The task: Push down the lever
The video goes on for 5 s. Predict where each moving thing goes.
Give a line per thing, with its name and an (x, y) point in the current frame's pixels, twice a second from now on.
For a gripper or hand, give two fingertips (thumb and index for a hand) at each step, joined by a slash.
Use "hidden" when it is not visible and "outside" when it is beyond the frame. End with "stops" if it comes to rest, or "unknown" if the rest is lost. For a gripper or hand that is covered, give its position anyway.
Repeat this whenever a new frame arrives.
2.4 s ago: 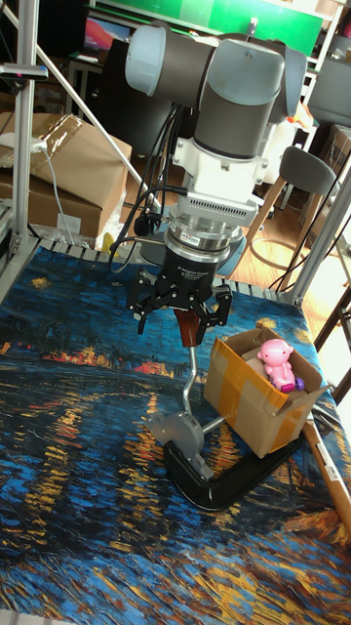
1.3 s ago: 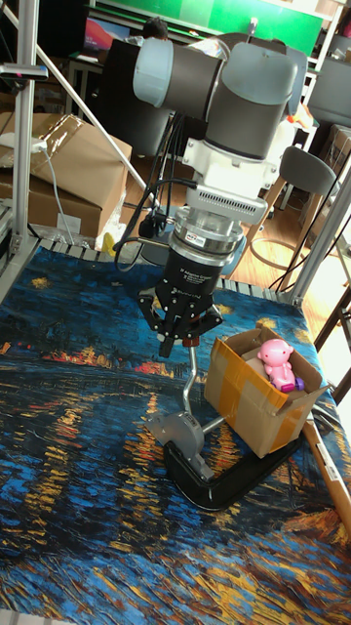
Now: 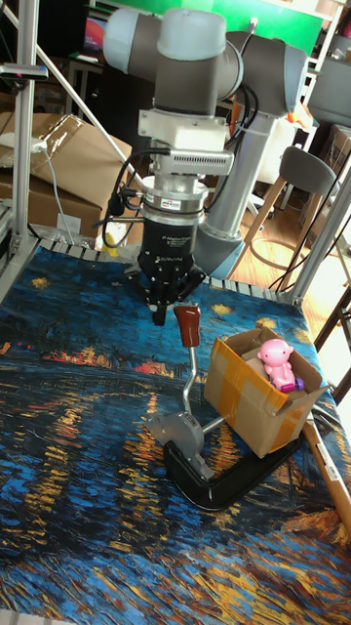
metal lever with red-brown handle: (192, 360) (192, 360) (192, 360) (192, 360) (192, 360) (193, 360) (194, 360) (195, 360) (198, 364) stops
black two-finger gripper: (156, 324)/(161, 325) (151, 314)/(156, 315) (148, 308)/(153, 308) (148, 313)/(153, 313) (155, 324)/(160, 324) (158, 325)/(163, 325) (164, 330)/(169, 330) (169, 335)/(174, 334) (174, 340)/(179, 339) stops

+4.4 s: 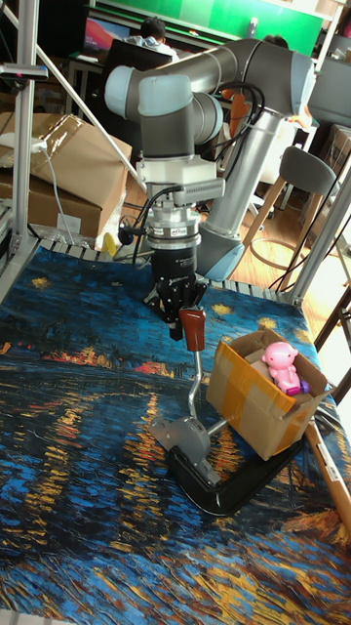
metal lever with red-brown handle: (198, 364) (198, 364) (198, 364) (200, 365) (203, 366) (208, 367) (214, 368) (223, 372) (233, 380) (245, 390) (251, 400)
black two-finger gripper: (174, 339)/(179, 338) (173, 338)/(178, 338) (173, 337)/(178, 337) (177, 336)/(182, 335) (182, 335)/(187, 333) (188, 334)/(193, 333) (199, 335)/(204, 334) (216, 341)/(221, 340) (231, 355)/(236, 354) (243, 367)/(250, 365) (261, 379)/(267, 377)
human hand with wristwatch: outside outside outside (245, 584)/(220, 528) (246, 568)/(220, 515) (246, 556)/(220, 504) stops

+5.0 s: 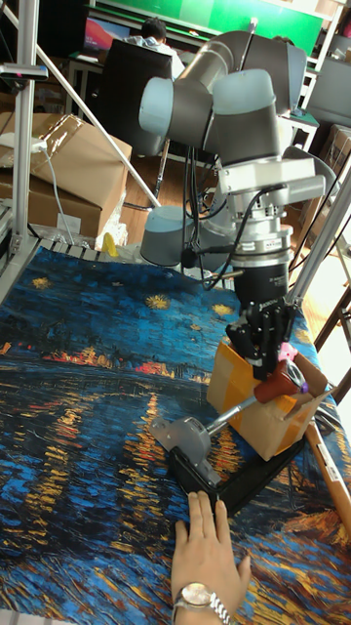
metal lever with red-brown handle: (251, 400) (257, 409) (263, 419) (266, 425) (267, 428) (268, 429) (268, 433) (270, 443) (271, 452) (272, 461) (271, 468)
black two-finger gripper: (261, 379)/(267, 377) (266, 392)/(272, 390) (274, 407)/(281, 404) (277, 413)/(284, 410) (276, 415)/(284, 411) (274, 417)/(283, 412) (275, 423)/(284, 419) (279, 436)/(287, 433) (284, 450)/(290, 447) (286, 463)/(292, 461) (286, 473)/(292, 471)

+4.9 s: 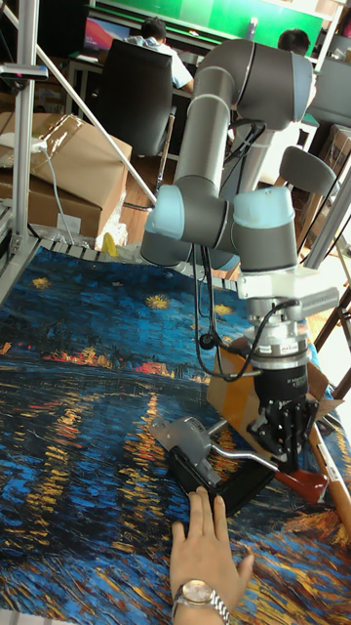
metal lever with red-brown handle: (271, 468) (270, 471) (269, 473) (269, 474) (269, 474) (269, 474) (269, 474) (268, 475) (268, 476) (267, 477) (265, 479)
cardboard box with yellow tape: (266, 394) (266, 393) (265, 392) (262, 390) (256, 386) (254, 383) (252, 381) stops
pink toy figure: hidden hidden (282, 366) (277, 361) (268, 354) hidden hidden hidden hidden (258, 345) (258, 345)
black two-finger gripper: (287, 473)/(293, 471) (283, 473)/(289, 471) (280, 472)/(285, 470) (271, 467)/(276, 465) (260, 458)/(265, 456) (255, 459)/(260, 457) (250, 459)/(255, 457) (250, 461)/(255, 460) (251, 465)/(256, 464) (252, 469)/(257, 468) (252, 473)/(257, 472)

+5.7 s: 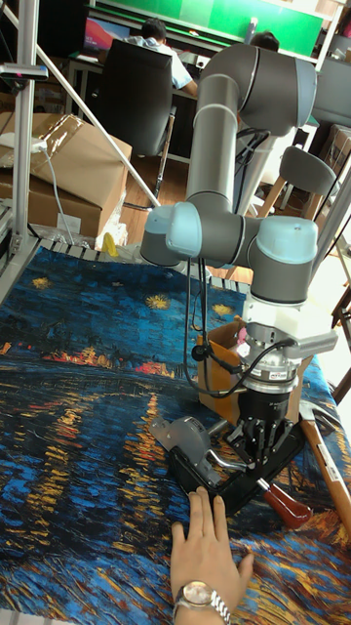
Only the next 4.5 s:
black two-finger gripper: (251, 479)/(256, 478) (244, 467)/(249, 467) (237, 455)/(242, 455) (226, 445)/(231, 445) (212, 432)/(217, 432) (198, 419)/(203, 420) (189, 400)/(193, 401) (180, 381)/(184, 382) (168, 376)/(173, 377) (157, 374)/(161, 375)
human hand with wristwatch: (251, 555)/(219, 498) (257, 587)/(223, 531) (264, 618)/(228, 565) outside outside outside outside outside outside outside

